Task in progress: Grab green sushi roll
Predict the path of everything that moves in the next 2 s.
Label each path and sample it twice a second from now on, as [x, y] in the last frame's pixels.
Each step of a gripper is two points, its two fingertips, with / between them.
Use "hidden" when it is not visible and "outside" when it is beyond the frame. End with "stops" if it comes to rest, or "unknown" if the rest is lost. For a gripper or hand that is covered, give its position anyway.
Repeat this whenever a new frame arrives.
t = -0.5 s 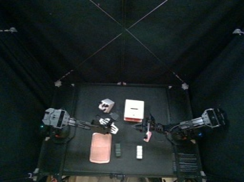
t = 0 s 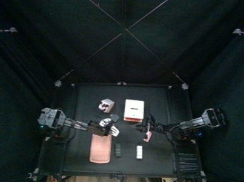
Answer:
robot's left gripper: [112, 125]/[118, 129] [112, 134]/[119, 139] [114, 143]/[120, 147] [114, 148]/[121, 152] [115, 148]/[122, 153]

